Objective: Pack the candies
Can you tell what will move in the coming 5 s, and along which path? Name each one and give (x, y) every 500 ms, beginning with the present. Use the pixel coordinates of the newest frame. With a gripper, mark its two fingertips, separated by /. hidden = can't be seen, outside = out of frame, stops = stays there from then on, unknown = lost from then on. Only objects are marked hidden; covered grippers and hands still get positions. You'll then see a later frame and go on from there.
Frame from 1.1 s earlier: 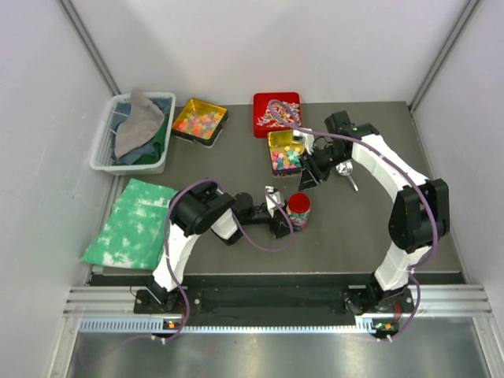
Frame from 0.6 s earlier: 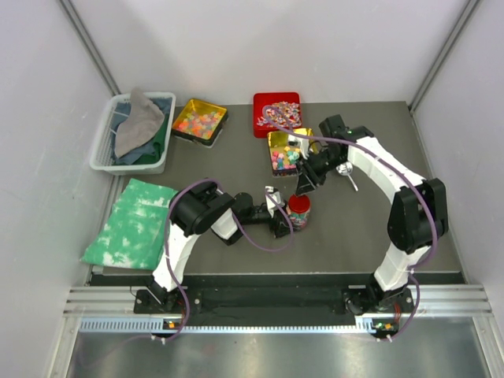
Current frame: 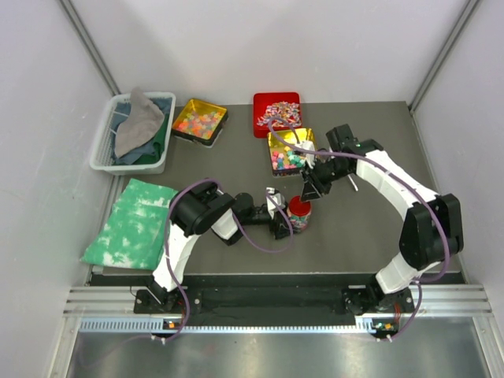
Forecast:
robot's right gripper: (301, 201)/(302, 198) (305, 204)/(307, 201) (307, 207)/(308, 204) (307, 209)/(308, 206) (317, 225)/(320, 220) (303, 194)/(306, 190) (298, 197)/(299, 195) (305, 202)/(306, 200) (308, 218)/(309, 216) (312, 204)/(315, 200) (300, 194)/(302, 190)

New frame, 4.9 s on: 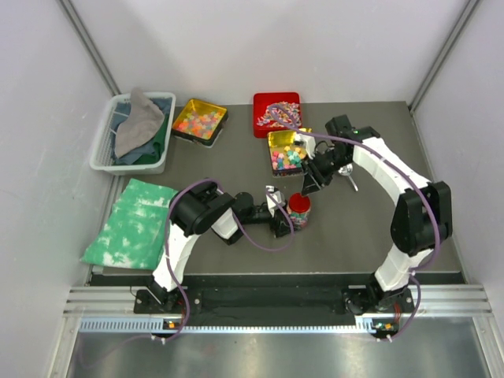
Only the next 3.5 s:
robot's left gripper: (297, 209)/(301, 227) (297, 209)/(301, 227) (297, 210)/(301, 228) (298, 212)/(301, 230) (299, 213)/(301, 231) (294, 210)/(299, 232) (276, 226)/(276, 249) (225, 110)/(244, 129)
robot's right gripper: (301, 195)/(304, 191) (296, 194)/(298, 192) (298, 198)/(300, 195) (303, 202)/(305, 199) (305, 204)/(307, 201) (313, 188)/(324, 173) (332, 166)/(353, 149) (368, 124)/(404, 106)

